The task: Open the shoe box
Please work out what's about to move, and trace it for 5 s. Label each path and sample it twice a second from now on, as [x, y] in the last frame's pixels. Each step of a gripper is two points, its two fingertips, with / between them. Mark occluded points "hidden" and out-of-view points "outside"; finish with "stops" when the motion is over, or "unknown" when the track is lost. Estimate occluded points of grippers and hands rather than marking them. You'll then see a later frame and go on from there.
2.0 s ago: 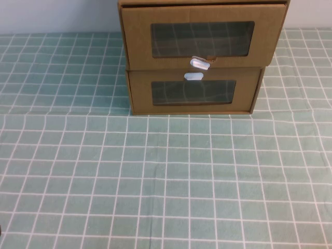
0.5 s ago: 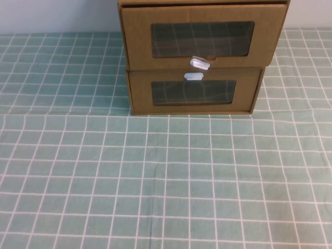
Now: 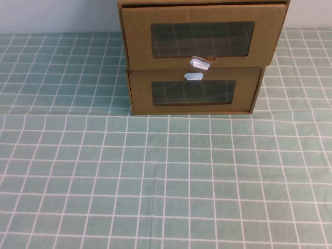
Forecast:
brown cardboard shoe box drawer: [203, 37] [203, 37] [203, 37] [203, 37] [203, 37] [203, 38] [203, 38] [204, 45] [205, 44] [206, 42] [208, 38]
right gripper: outside outside outside outside [275, 99]/[298, 65] [288, 96]/[290, 70] [257, 65]/[267, 39] [209, 86]/[215, 71] [201, 74]/[205, 63] [197, 79]/[199, 70] [193, 107]/[196, 98]

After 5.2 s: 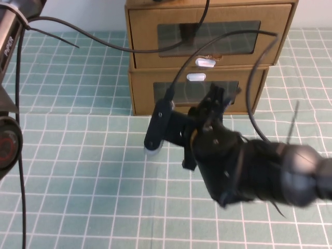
brown cardboard shoe box drawer: [209, 36] [209, 40] [210, 43] [208, 42] [211, 42] [223, 59] [224, 72] [212, 74] [204, 73] stops
left gripper: outside outside [187, 4]/[183, 1] [185, 4]/[181, 1] [188, 4]/[184, 1] [195, 4]/[191, 1] [193, 4]/[189, 1] outside outside outside outside
right gripper: [192, 118]/[195, 109] [197, 91]/[200, 81] [202, 63]/[205, 53] [197, 66]/[198, 57] [201, 70]/[201, 64] [208, 107]/[209, 101] [208, 137]/[210, 131] [186, 167]/[191, 157] outside outside outside

